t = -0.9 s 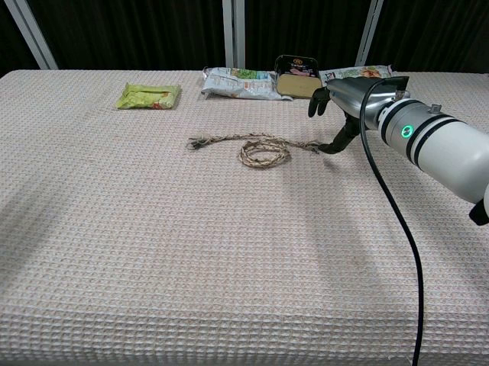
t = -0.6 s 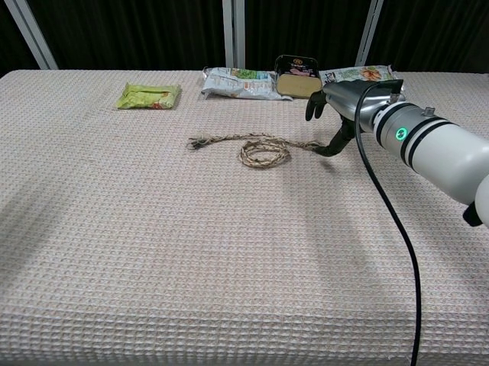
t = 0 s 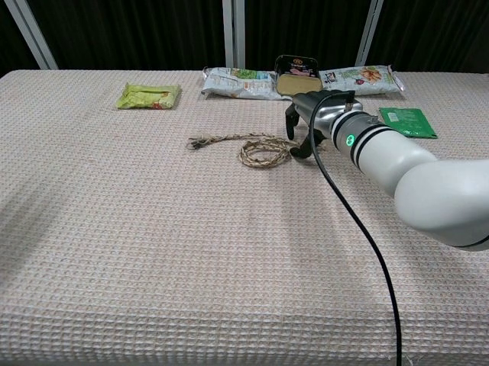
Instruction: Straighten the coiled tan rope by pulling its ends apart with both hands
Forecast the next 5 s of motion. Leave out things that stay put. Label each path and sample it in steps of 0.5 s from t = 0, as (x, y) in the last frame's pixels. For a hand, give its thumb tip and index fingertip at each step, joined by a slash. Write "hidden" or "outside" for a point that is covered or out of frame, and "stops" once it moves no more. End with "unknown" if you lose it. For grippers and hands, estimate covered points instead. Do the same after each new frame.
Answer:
tan braided rope: (259, 149) (259, 149) (261, 148) (274, 144) (295, 141) (295, 141) (295, 141) (295, 140) (283, 136) (260, 143) (252, 133)
left robot hand: outside outside outside (34, 121)/(51, 97) (188, 123)/(196, 105) (223, 146)/(226, 135) (220, 141)/(221, 133) (212, 134)/(212, 128) (159, 123)/(159, 117) (62, 131)/(61, 125) (25, 140)/(23, 135)
right robot hand: (291, 151)/(291, 139) (295, 147)/(297, 139) (301, 139)/(304, 133) (335, 119)/(339, 112) (390, 103)/(394, 97) (386, 102)/(390, 95) (386, 102)/(390, 95) (392, 99)/(397, 93) (424, 92)/(429, 85) outside outside

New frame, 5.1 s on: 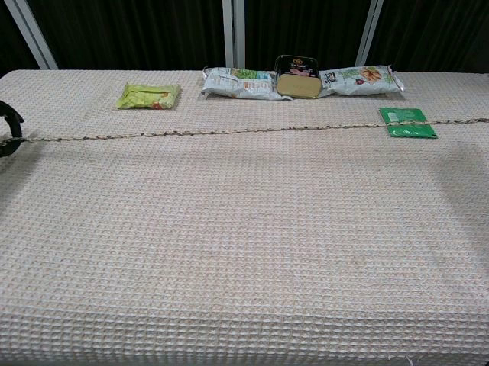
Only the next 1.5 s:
tan braided rope: (251, 130) (249, 144) (254, 159) (254, 159)
left robot hand: (20, 142)/(18, 136) (12, 147)/(11, 141) (1, 136)/(11, 117) outside

